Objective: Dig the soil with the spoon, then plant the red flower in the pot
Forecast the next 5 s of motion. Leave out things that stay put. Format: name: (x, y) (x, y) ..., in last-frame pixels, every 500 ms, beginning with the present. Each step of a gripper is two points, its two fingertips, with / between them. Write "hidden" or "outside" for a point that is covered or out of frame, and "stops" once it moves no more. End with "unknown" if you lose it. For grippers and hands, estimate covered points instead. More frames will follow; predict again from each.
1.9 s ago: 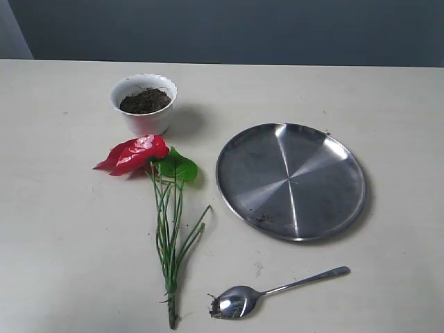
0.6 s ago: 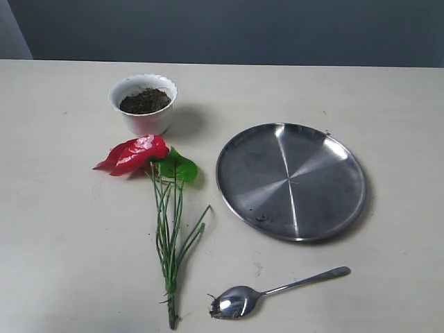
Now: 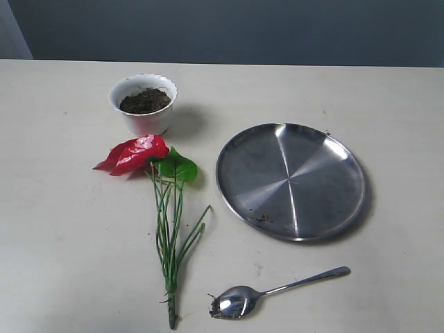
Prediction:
metal spoon: (276, 292) (276, 292) (276, 292) (276, 292) (276, 292) (275, 290) (274, 288) (274, 288) (274, 288) (279, 304) (271, 236)
robot's right gripper: outside (404, 250)/(404, 250) (301, 245)/(303, 248) (306, 256)/(327, 285) (293, 271)/(311, 298) (293, 286)/(311, 315) (323, 264)/(337, 284) (309, 253)/(327, 280) (306, 264)/(323, 291) (321, 285)/(325, 291) (307, 221)/(310, 226)

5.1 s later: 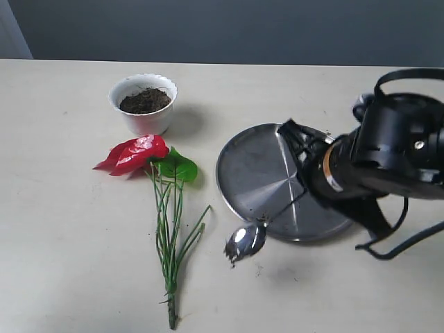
metal spoon: (269, 222) (238, 64) (169, 42) (150, 57) (144, 58) (139, 51) (139, 54) (138, 58) (133, 37) (234, 66) (277, 130)
robot's right gripper: (309, 192)/(313, 196) outside outside outside (140, 19)/(144, 19) outside (128, 18)/(132, 17) outside outside (223, 21)/(228, 20) (264, 91)/(269, 91)

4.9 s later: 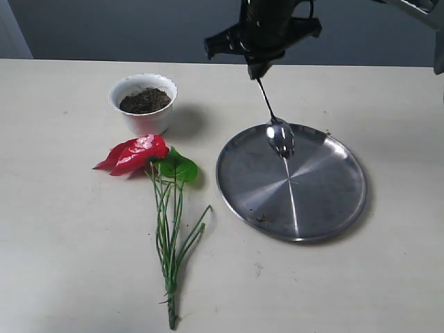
metal spoon: (273, 118) (292, 177) (291, 188) (287, 185) stops
red flower with green stems: (159, 216) (159, 216) (159, 216) (159, 216) (159, 216) (159, 216) (159, 216) (159, 218) (157, 223) (101, 91) (112, 26)
robot's right gripper: (255, 74)/(259, 73) (276, 143)/(280, 142) (274, 159)/(281, 158) (267, 147)/(290, 144) (214, 118)/(244, 117) (152, 164)/(189, 156) (136, 223)/(184, 211) (136, 235)/(180, 226) (156, 248)/(179, 243) (107, 105)/(115, 104) outside

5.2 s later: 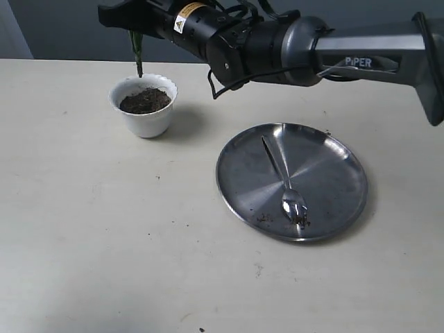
red flower with green stems: (135, 17) (132, 17) (132, 19) (133, 21) (134, 22) (133, 24) (132, 26) stops
robot's right gripper: outside (122, 9)/(128, 9) (127, 25)/(132, 24) (130, 39)/(135, 38) (132, 44)/(137, 44) (135, 55)/(140, 55) (137, 61)/(142, 60) (126, 66)/(131, 65) (126, 66)/(131, 65) (127, 65)/(132, 65) (130, 66)/(135, 66)

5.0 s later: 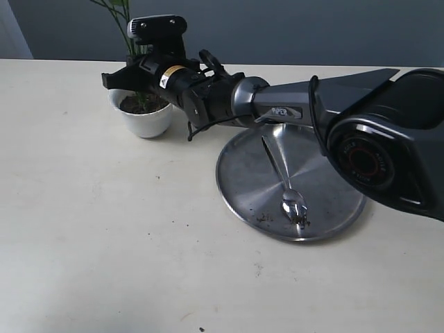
red flower with green stems: (130, 28) (132, 30) (129, 30) (131, 31) (132, 31) (132, 31) (121, 35) (108, 39) (112, 38) (123, 37) (119, 38)
robot's right gripper: (130, 66)/(135, 66) (133, 74)/(137, 73) (132, 76)/(136, 75) (137, 78)/(142, 77) (137, 78)/(142, 77) (138, 78)/(142, 78) (136, 98)/(152, 95) (129, 97)/(149, 94) (122, 98)/(154, 94) (125, 96)/(157, 91) (133, 92)/(151, 89)

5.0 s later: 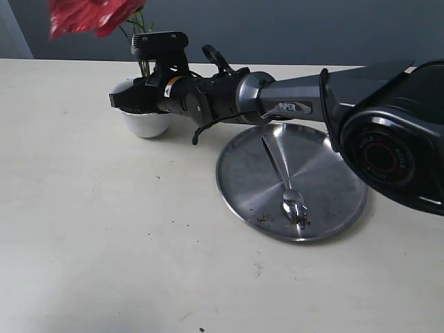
robot's right gripper: (132, 92)/(152, 88) (139, 90)/(148, 88) (136, 90)/(145, 88) (135, 92)/(144, 90) (135, 93)/(143, 91) (137, 97)/(146, 96) (138, 101)/(146, 100) (139, 102)/(147, 102) (139, 102)/(147, 102) (133, 103)/(152, 102) (134, 103)/(154, 101)

